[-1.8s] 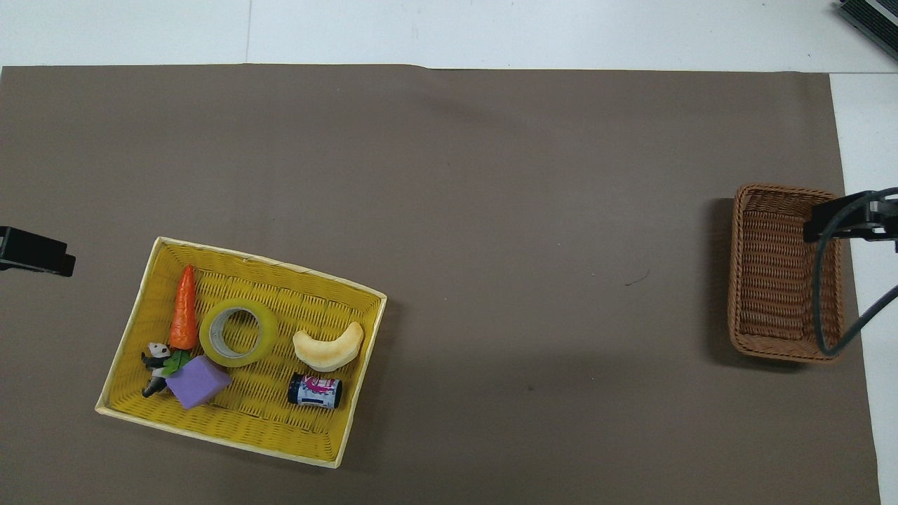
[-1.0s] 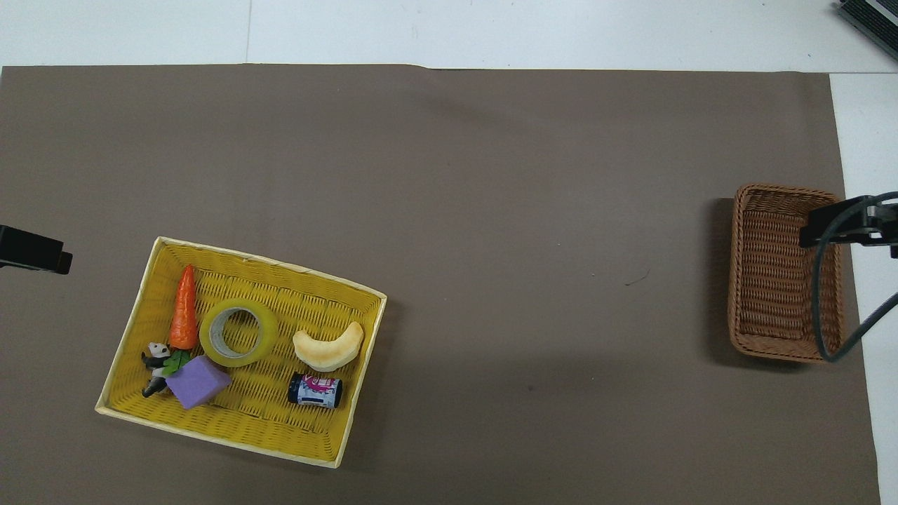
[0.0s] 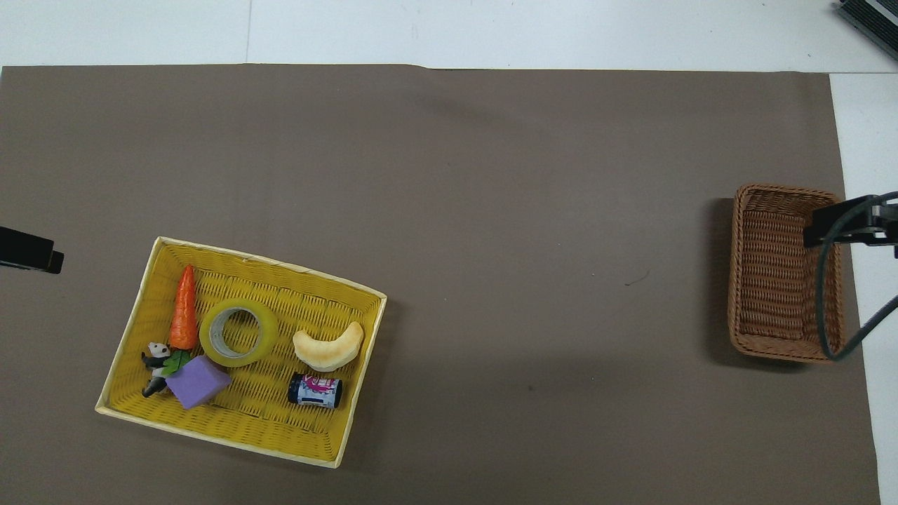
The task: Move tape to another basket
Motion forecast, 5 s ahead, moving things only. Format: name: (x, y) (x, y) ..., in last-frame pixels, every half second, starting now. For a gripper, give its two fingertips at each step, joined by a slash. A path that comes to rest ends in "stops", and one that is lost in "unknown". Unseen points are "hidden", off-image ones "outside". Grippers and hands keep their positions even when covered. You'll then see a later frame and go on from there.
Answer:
robot's left gripper: (53, 262)/outside (53, 262)/outside (53, 262)/outside (53, 262)/outside (53, 262)/outside (53, 262)/outside (57, 263)/outside (98, 277)/(19, 270) (176, 296)/(115, 288) (220, 315)/(168, 306) (233, 320)/(184, 311)

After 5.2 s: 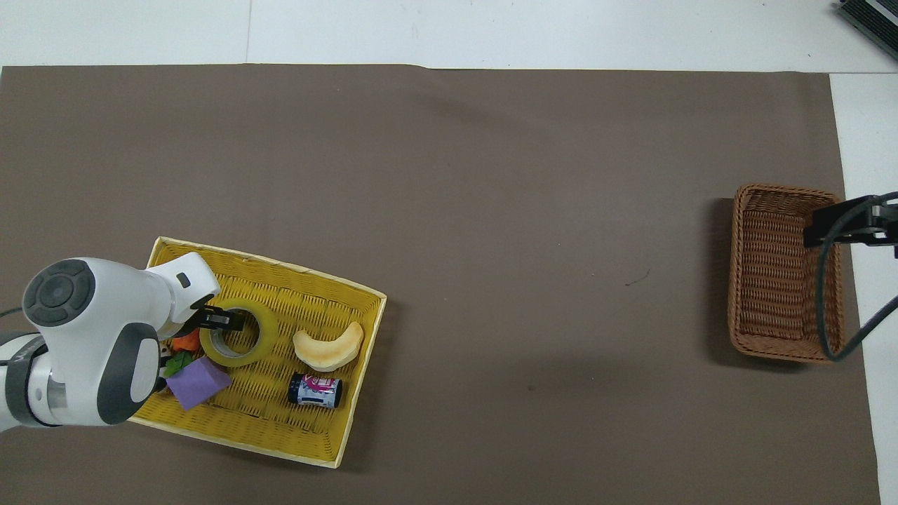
yellow tape roll: (239, 332) (244, 324) (241, 319) (232, 279) (362, 282) (429, 275) (497, 263) stops
robot's left gripper: (236, 320)/(194, 313) (229, 317)/(217, 315) (212, 291)/(199, 289) (221, 270)/(208, 270) (365, 294)/(350, 297) (445, 275)/(432, 282) (483, 278)/(470, 286) stops
robot's right gripper: (896, 248)/(811, 237) (896, 248)/(811, 237) (896, 248)/(811, 237) (896, 248)/(811, 237) (896, 248)/(811, 237) (896, 248)/(811, 237) (886, 243)/(803, 254) (741, 268)/(690, 278) (612, 258)/(564, 245) (559, 256)/(510, 248) (532, 255)/(499, 253)

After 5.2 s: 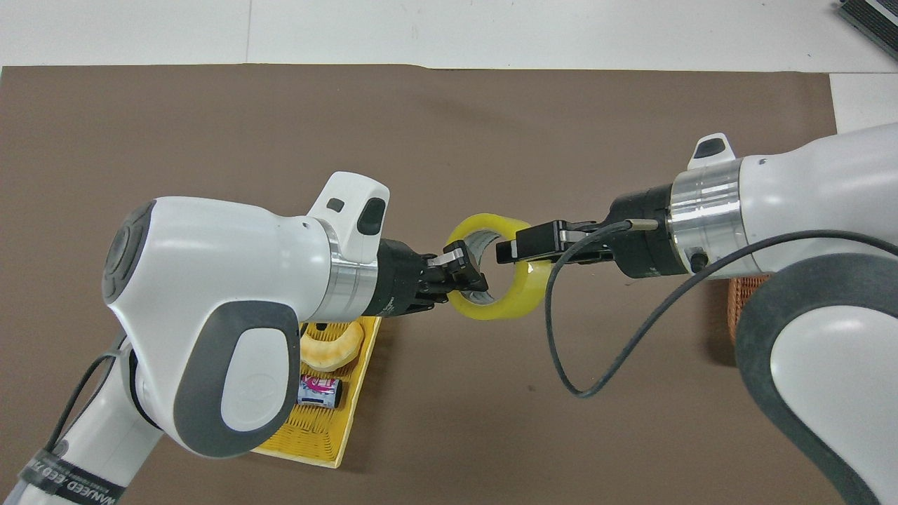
yellow tape roll: (497, 267) (502, 266) (534, 258) (655, 238) (747, 242) (757, 258) (793, 275) (790, 274) (787, 275) (784, 274) (799, 274)
robot's left gripper: (483, 281)/(470, 289) (492, 278)/(462, 295) (474, 234)/(436, 283) (442, 249)/(396, 286) (337, 223)/(286, 251) (219, 221)/(160, 231) (151, 237)/(79, 238) (101, 246)/(22, 250) stops
robot's right gripper: (529, 255)/(501, 253) (544, 254)/(517, 250) (591, 239)/(565, 234) (765, 235)/(757, 226) (766, 252)/(761, 247) (811, 277)/(807, 276) (817, 267)/(810, 266) (812, 266)/(805, 265) (816, 258)/(806, 256) (822, 194)/(793, 187) (827, 165)/(765, 157)

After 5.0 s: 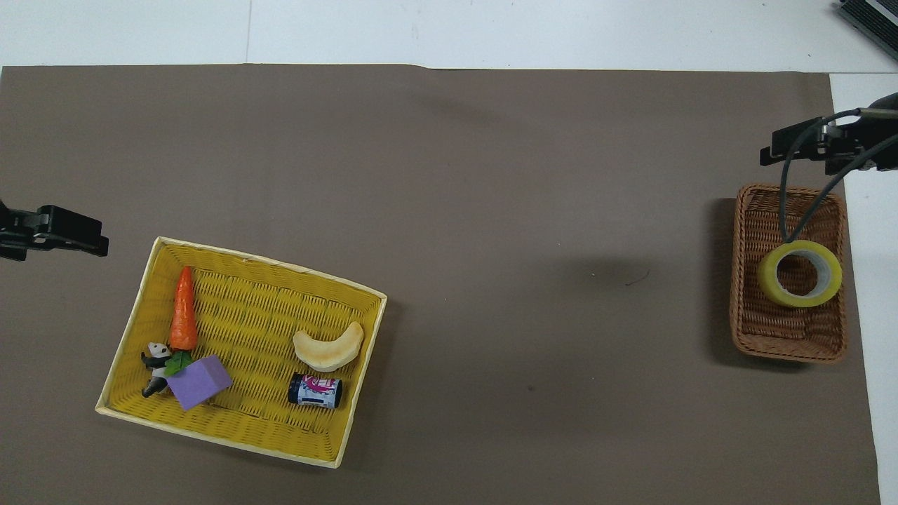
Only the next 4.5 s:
robot's right gripper: (826, 165)/(764, 157) (863, 188)/(784, 180) outside/(820, 246) outside/(846, 265) outside/(861, 245) outside/(861, 242) outside/(845, 239) outside/(825, 233) outside/(829, 233) outside/(831, 245)

